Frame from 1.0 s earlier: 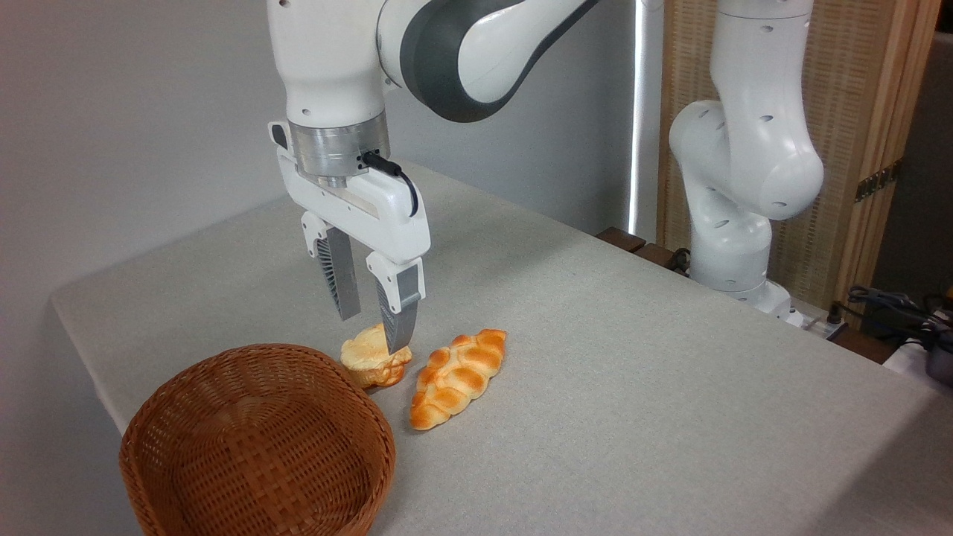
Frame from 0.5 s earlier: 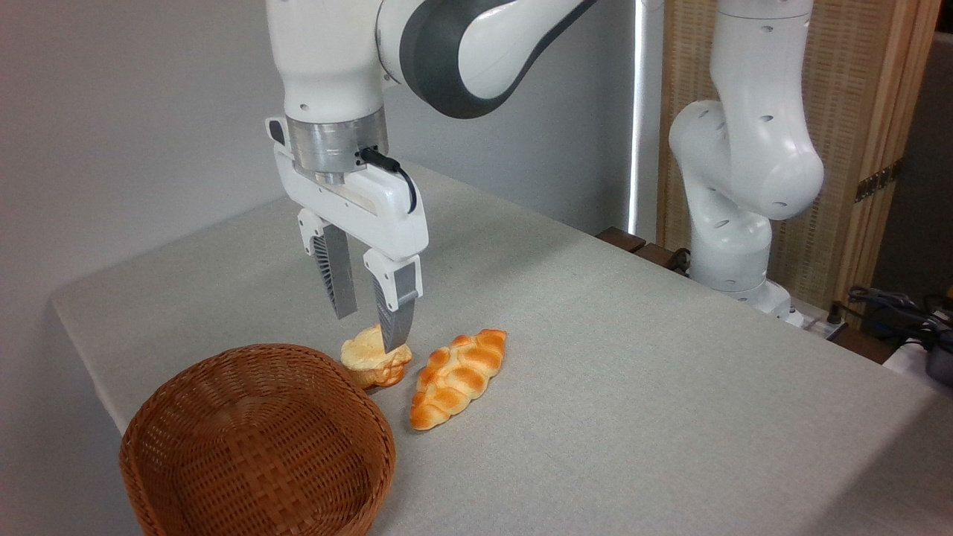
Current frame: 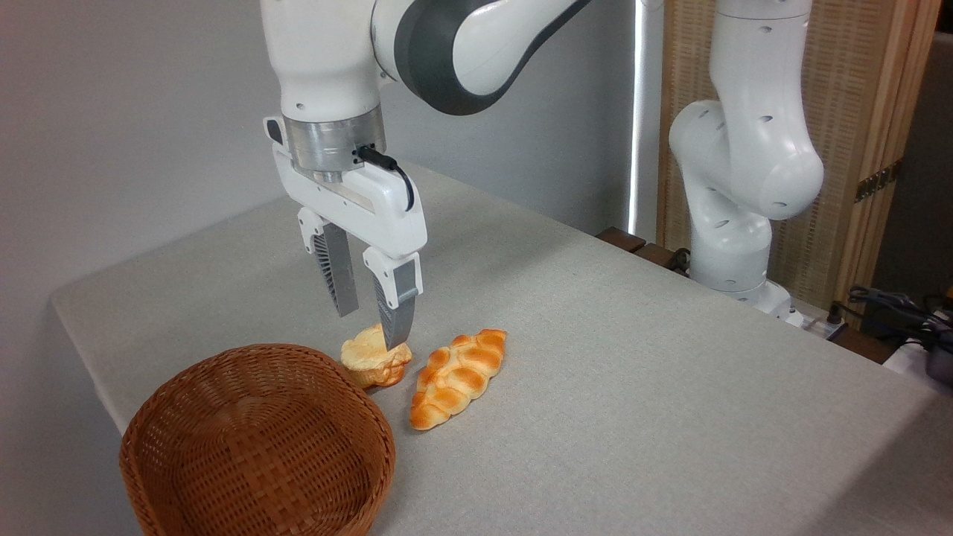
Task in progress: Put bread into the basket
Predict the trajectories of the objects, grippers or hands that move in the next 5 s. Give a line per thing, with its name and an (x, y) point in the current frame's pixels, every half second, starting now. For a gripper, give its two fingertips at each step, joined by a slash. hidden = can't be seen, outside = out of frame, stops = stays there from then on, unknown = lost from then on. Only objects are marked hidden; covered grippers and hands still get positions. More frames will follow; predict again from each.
round bread bun: (375, 357) (375, 357) (375, 357) (375, 357) (375, 357) (375, 357) (374, 357) (372, 357) (366, 332) (322, 296) (277, 325)
robot gripper: (347, 313)/(395, 347) (338, 308)/(386, 342) (333, 305)/(382, 340) (332, 309)/(379, 343) (338, 321)/(380, 355) (350, 331)/(390, 363) (354, 339)/(387, 367) (354, 347)/(381, 371) (347, 323)/(375, 347) (301, 286)/(329, 313) (256, 311)/(285, 342)

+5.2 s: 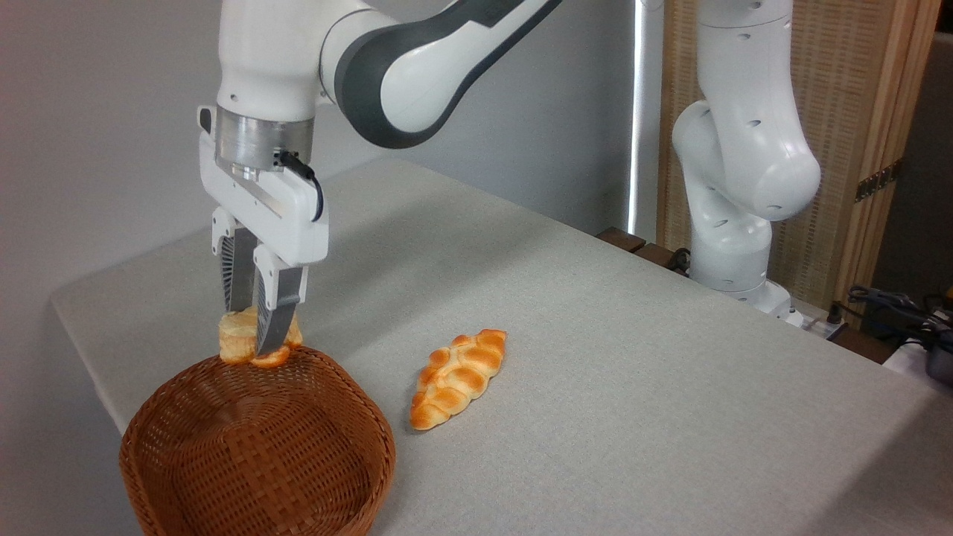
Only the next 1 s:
round bread bun: (259, 337) (254, 387) (270, 399)
robot gripper: (238, 322)/(268, 354) (239, 340)/(275, 378) (253, 341)/(295, 380)

